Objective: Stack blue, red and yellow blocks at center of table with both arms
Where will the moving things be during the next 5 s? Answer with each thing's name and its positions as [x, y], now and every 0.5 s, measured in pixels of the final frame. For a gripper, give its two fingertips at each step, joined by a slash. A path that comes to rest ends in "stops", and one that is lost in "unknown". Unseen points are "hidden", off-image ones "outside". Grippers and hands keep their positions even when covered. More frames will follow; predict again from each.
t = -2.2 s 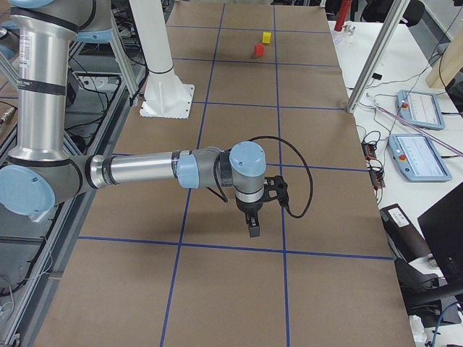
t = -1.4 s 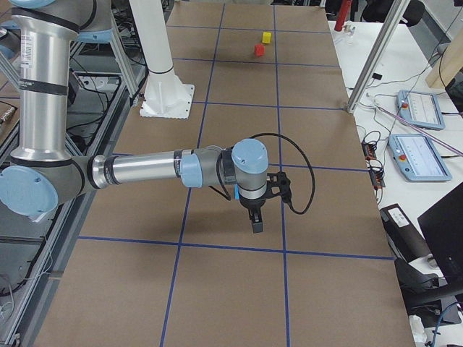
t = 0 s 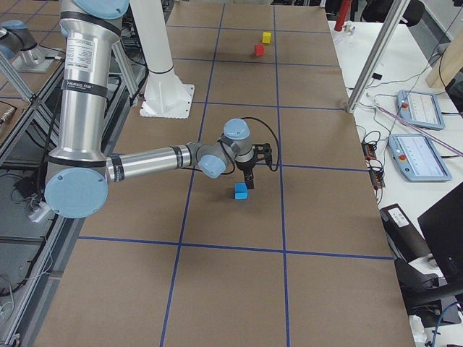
blue block: [241, 191] [241, 191] [242, 188] [252, 149] [260, 115] [257, 108] [254, 102] stops
robot's left gripper: outside outside outside outside outside outside outside outside [269, 8]/[266, 13] [261, 29]/[264, 34] [259, 43]/[262, 50]
robot's right gripper: [250, 170]/[252, 188] [244, 178]/[246, 195] [242, 183]/[243, 193] [257, 149]/[258, 158] [262, 106]/[262, 113] [258, 96]/[257, 102] [256, 94]/[254, 103] [264, 88]/[262, 100] [285, 102]/[287, 116] [292, 140]/[301, 158] [284, 169]/[296, 189]

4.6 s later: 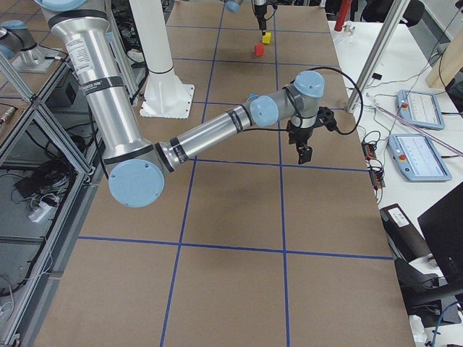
red block: [259, 50] [259, 50] [258, 50] [258, 50] [261, 57] [258, 71] [255, 84] [255, 89] [257, 91] stops
robot's left gripper: [261, 31]/[263, 37] [259, 44]/[262, 50] [258, 51]/[260, 57] [257, 52]/[258, 56] [261, 58]/[262, 63] [259, 76]/[259, 81] [255, 85]/[253, 91] [257, 90]/[254, 96] stops
robot's right gripper: [292, 144]/[301, 162] [284, 170]/[296, 190] [283, 173]/[294, 193] [280, 176]/[292, 197] [263, 200]/[269, 224] [256, 211]/[260, 236] [257, 210]/[261, 236] stops

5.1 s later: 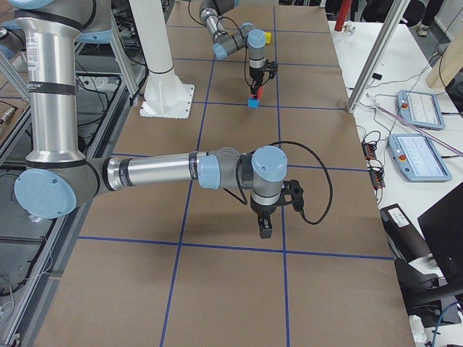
robot's left gripper: [258, 93]/[255, 99] [258, 93]/[255, 99] [257, 94]/[254, 100] [257, 94]/[254, 101] [262, 83]/[257, 92] [269, 53]/[266, 61] [272, 26]/[269, 33] [269, 25]/[266, 32] [268, 29]/[266, 36] [264, 37]/[262, 43] [265, 40]/[263, 44]

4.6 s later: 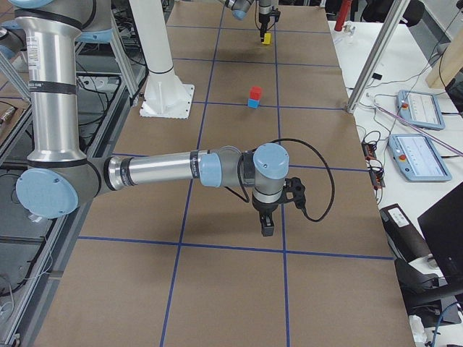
yellow block: [266, 38] [271, 40] [276, 42] [272, 52] [262, 70] [260, 78] [258, 85] stops
robot's left gripper: [264, 37]/[262, 43] [265, 41]/[264, 44] [273, 41]/[272, 45] [272, 49]/[269, 53] [259, 71]/[255, 75] [258, 80]/[254, 84] [257, 83]/[252, 88] stops

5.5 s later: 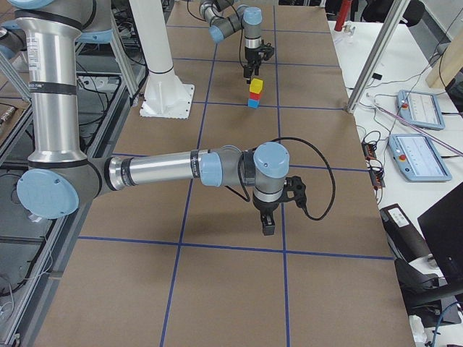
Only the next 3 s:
robot's left gripper: [256, 76]/[249, 84] [267, 49]/[262, 55] [277, 16]/[272, 22] outside/[266, 1] outside stops
robot's right gripper: [261, 206]/[266, 231] [259, 209]/[263, 234] [254, 216]/[258, 242] stops

